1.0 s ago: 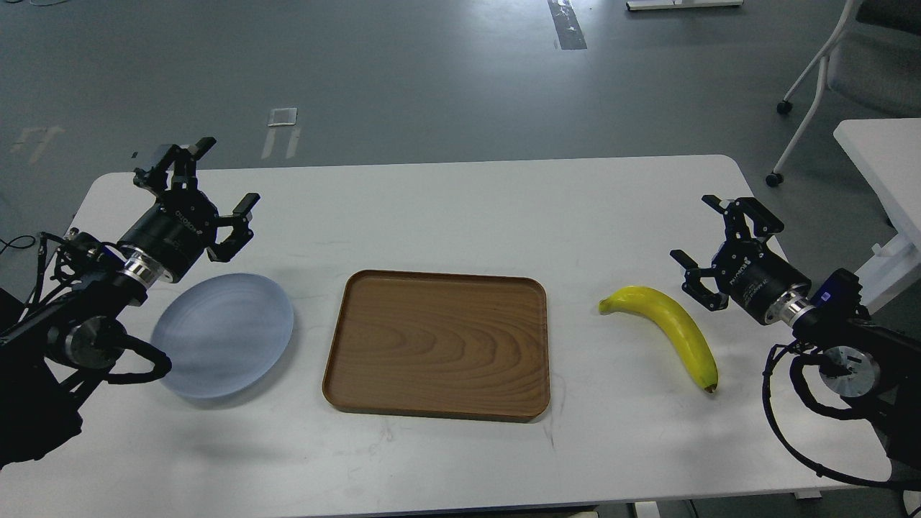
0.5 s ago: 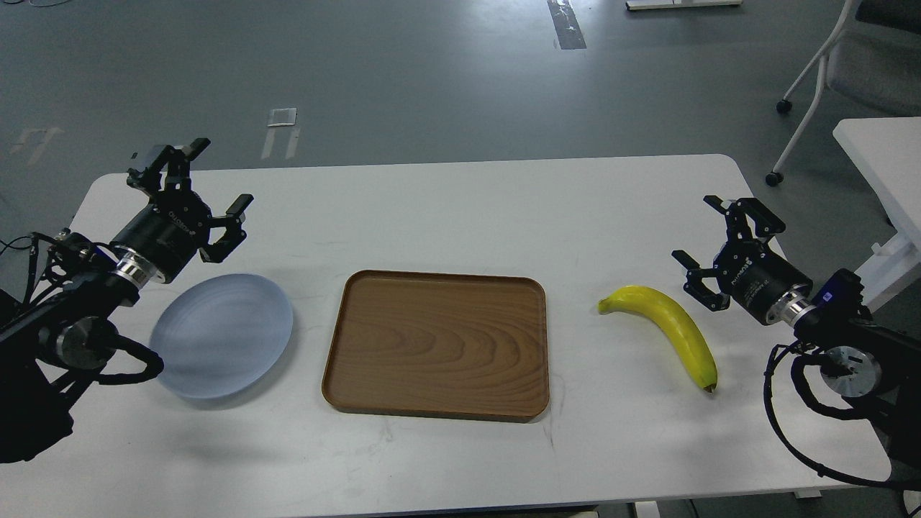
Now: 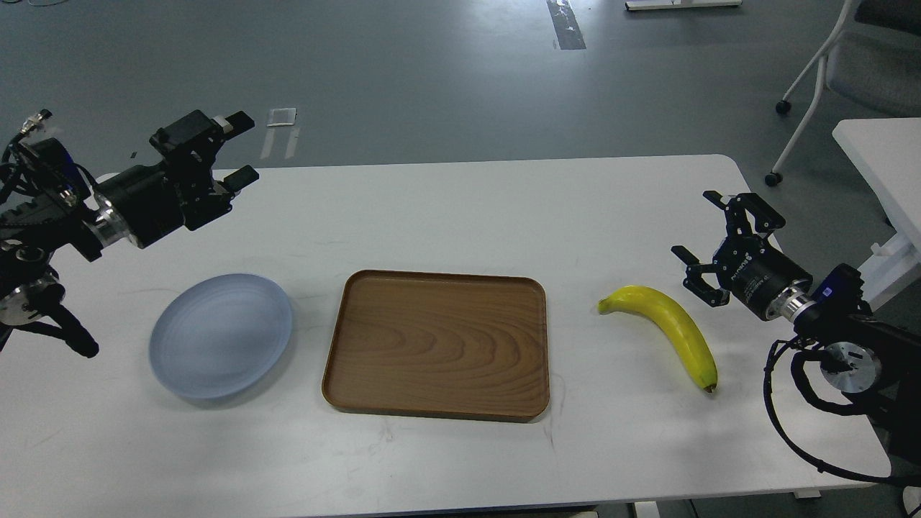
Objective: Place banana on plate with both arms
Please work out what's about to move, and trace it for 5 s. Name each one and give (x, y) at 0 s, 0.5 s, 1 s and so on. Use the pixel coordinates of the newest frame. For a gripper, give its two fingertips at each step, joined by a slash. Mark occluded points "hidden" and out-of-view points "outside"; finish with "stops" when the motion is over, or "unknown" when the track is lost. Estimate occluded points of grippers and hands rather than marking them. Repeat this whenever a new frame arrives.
light blue plate: (222, 337) (222, 337) (222, 337) (222, 337) (264, 328) (345, 312) (417, 301) (436, 321) (448, 334) stops
robot's left gripper: (244, 108)/(254, 158) (226, 258)/(180, 249) (183, 312)/(139, 304) (184, 319)/(163, 317) (174, 318)/(174, 318) (222, 228)/(222, 228) (383, 252)/(383, 252) (399, 279)/(399, 279) (426, 295)/(396, 279) (432, 179)/(400, 199) (228, 115)/(266, 168)

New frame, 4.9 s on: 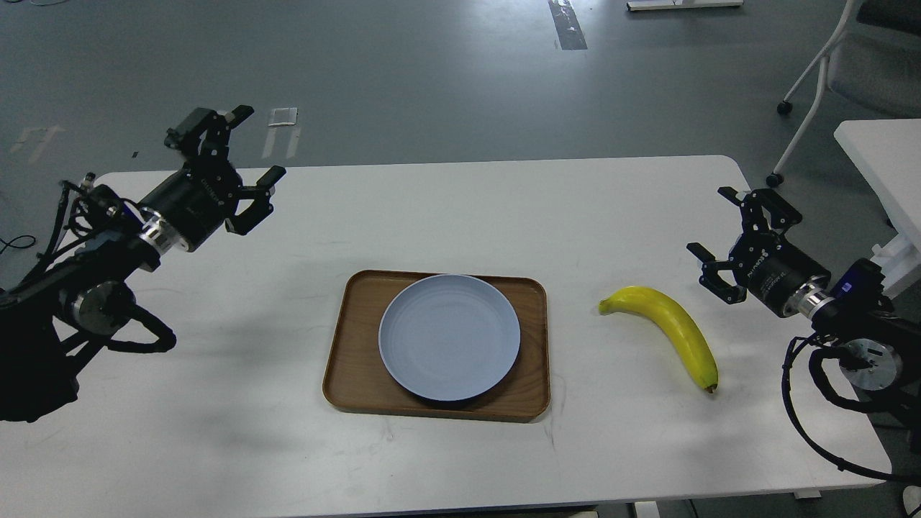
yellow banana: (671, 327) (671, 327) (671, 327) (670, 323) (667, 307) (664, 291) (608, 272) (521, 298) (470, 311) (461, 320) (458, 324)
robot's left gripper: (244, 103)/(278, 158) (192, 131)/(235, 182) (193, 129)/(236, 180) (195, 131)/(237, 182) (193, 132)/(236, 182) (193, 131)/(235, 182) (188, 127)/(232, 178) stops
robot's right gripper: (724, 185)/(693, 237) (696, 141)/(688, 195) (652, 273)/(696, 268) (661, 316)/(702, 292) (646, 327)/(673, 313) (666, 312)/(673, 308) (577, 253)/(585, 249) (465, 303)/(475, 298) (464, 308)/(480, 300) (451, 308)/(493, 293) (476, 171)/(513, 193)

